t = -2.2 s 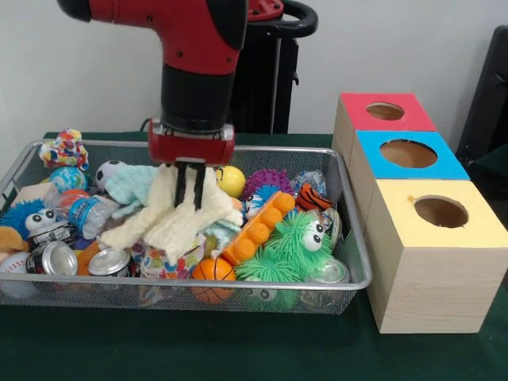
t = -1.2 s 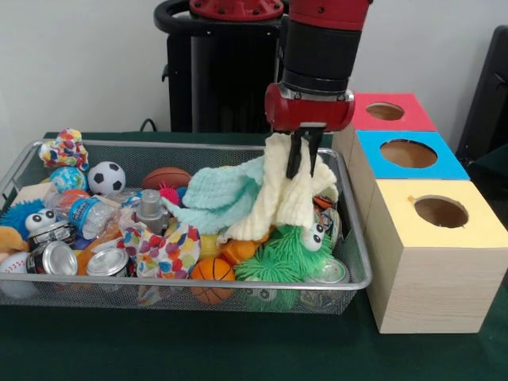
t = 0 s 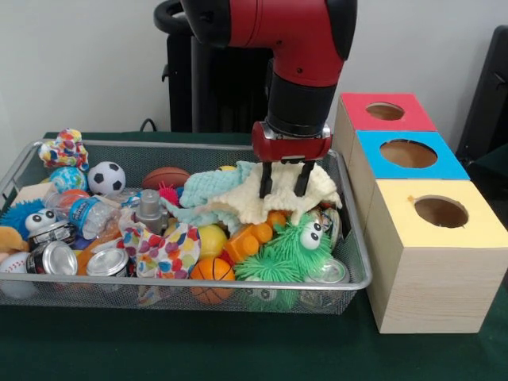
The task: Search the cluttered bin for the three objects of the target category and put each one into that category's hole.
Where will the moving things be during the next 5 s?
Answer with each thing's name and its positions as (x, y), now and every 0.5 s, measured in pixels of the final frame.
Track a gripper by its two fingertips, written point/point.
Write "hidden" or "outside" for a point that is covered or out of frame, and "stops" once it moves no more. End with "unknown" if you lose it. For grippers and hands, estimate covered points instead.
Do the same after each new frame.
cream knitted cloth: (274, 193) (268, 195) (258, 196) stops
gripper: (292, 195)/(267, 197) (289, 196)/(263, 198) (256, 189)/(227, 189) (227, 177)/(195, 174) (236, 186)/(205, 184) (244, 201)/(213, 200) (240, 206)/(208, 205) (218, 216)/(185, 215) (193, 229)/(161, 228) (189, 234)/(158, 234) (190, 247)/(160, 248)

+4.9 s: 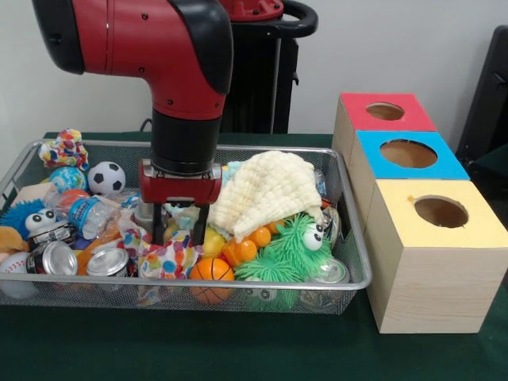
crumpled polka-dot paper: (161, 259) (157, 263) (157, 263) (154, 255) (163, 244) (198, 226) (259, 214) (319, 205) (374, 186) (387, 141) (430, 113)
gripper: (186, 251)/(156, 252) (172, 254)/(172, 254) (173, 254)/(173, 254) (190, 237)/(190, 237) (204, 201)/(204, 201) (243, 167)/(243, 167) (298, 145)/(298, 145) (361, 112)/(361, 112) (399, 70)/(399, 70) (429, 32)/(429, 32) (458, 11)/(458, 11)

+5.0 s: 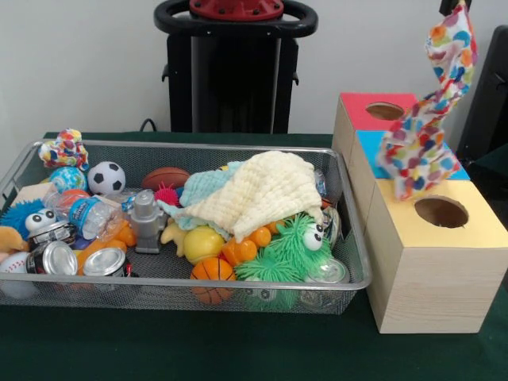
crumpled polka-dot paper: (430, 113) (448, 113) (438, 119) (435, 140) (446, 147) (449, 154) (448, 165) (449, 173) (452, 187) (451, 196) (450, 199)
gripper: (450, 14)/(450, 14) (460, 9)/(460, 9) (446, 13)/(446, 13) (433, 52)/(433, 52) (431, 90)/(431, 90) (426, 111)/(426, 111) (416, 131)/(416, 131) (409, 152)/(409, 152) (411, 173)/(411, 173) (415, 189)/(415, 189) (411, 202)/(411, 202)

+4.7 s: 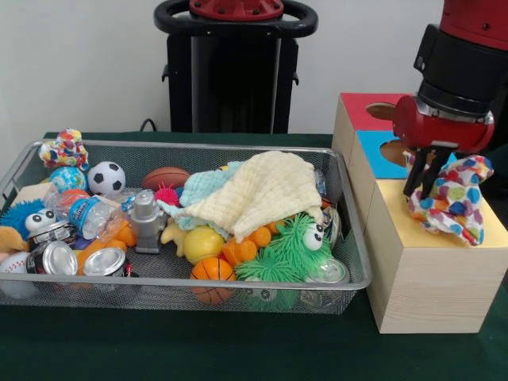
crumpled polka-dot paper: (450, 198) (450, 200) (453, 205) (456, 210) (455, 215) (454, 219) stops
gripper: (411, 196)/(411, 196) (412, 205)/(412, 205) (415, 208)/(415, 208) (422, 214)/(422, 214) (426, 223)/(426, 223) (423, 239)/(423, 239) (422, 239)/(422, 239) stops

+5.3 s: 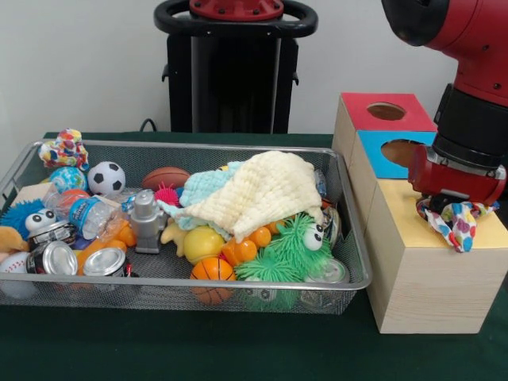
crumpled polka-dot paper: (454, 220) (454, 220) (456, 219) (458, 218) (458, 218) (457, 220) (456, 221) (455, 220) (455, 216) (459, 210) (459, 209)
gripper: (424, 242)/(424, 242) (424, 243)/(424, 243) (428, 245)/(417, 242) (434, 247)/(411, 241) (434, 246)/(411, 241) (430, 246)/(413, 242) (418, 244)/(418, 244) (417, 242)/(417, 242) (415, 225)/(415, 225) (420, 214)/(420, 214) (422, 215)/(422, 215)

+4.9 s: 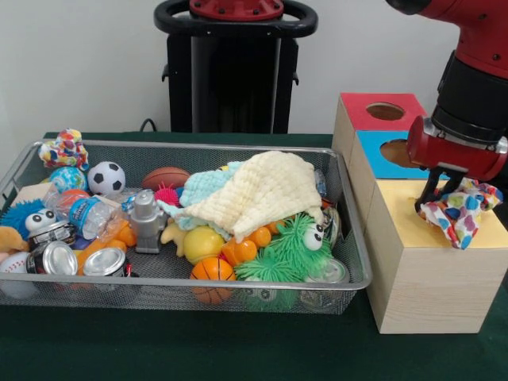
crumpled polka-dot paper: (460, 210) (459, 209) (459, 209) (459, 208) (458, 208) (457, 208) (457, 208) (457, 208) (452, 219) stops
gripper: (422, 214)/(422, 214) (437, 218)/(419, 214) (441, 219)/(417, 214) (441, 219)/(417, 214) (437, 207)/(423, 204) (433, 182)/(433, 182) (437, 170)/(437, 170) (438, 181)/(438, 181) (440, 221)/(440, 221) stops

